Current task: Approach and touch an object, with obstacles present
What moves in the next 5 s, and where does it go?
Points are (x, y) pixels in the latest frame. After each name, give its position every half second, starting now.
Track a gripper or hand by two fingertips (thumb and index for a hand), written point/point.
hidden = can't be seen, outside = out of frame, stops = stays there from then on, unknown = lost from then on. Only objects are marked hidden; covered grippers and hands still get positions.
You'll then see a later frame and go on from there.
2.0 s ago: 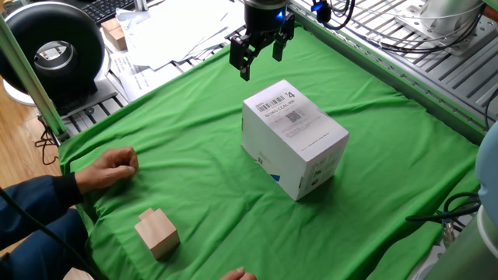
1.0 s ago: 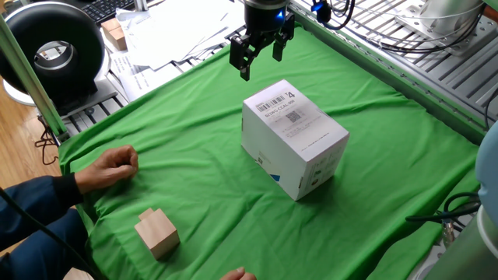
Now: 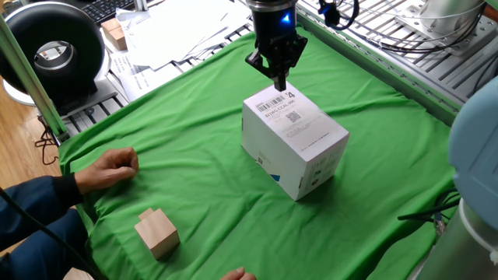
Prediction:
gripper: (281, 89)/(282, 89) (282, 87)/(283, 87) (269, 78)/(270, 78) (243, 78)/(243, 77) (235, 78)/(236, 78) (237, 65)/(238, 65) (236, 60)/(237, 60) (235, 61)/(236, 61) (251, 82)/(252, 82) (250, 92)/(251, 92) (247, 96)/(247, 95)

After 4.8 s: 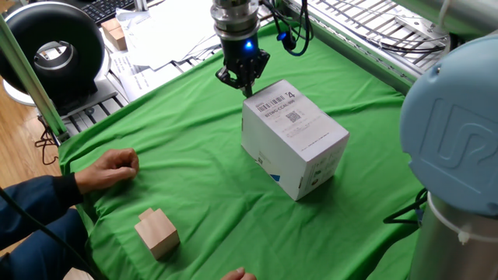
human hand on the left: (133, 172)/(135, 170) (133, 172)/(135, 170) (134, 173)/(135, 170) (134, 173)/(135, 170) (134, 173)/(135, 170) (134, 173)/(135, 170) (134, 173)/(135, 170) (134, 173)/(135, 170) (134, 174)/(136, 171) (135, 174)/(136, 171) (130, 180)/(142, 162)
gripper: (248, 96)/(248, 95) (243, 92)/(244, 92) (238, 90)/(239, 90) (233, 88)/(234, 87) (235, 98)/(236, 98) (245, 109)/(246, 108) (251, 108)/(252, 107) (249, 104)/(249, 103) (242, 93)/(243, 92) (239, 79)/(240, 78) (234, 74)/(235, 73)

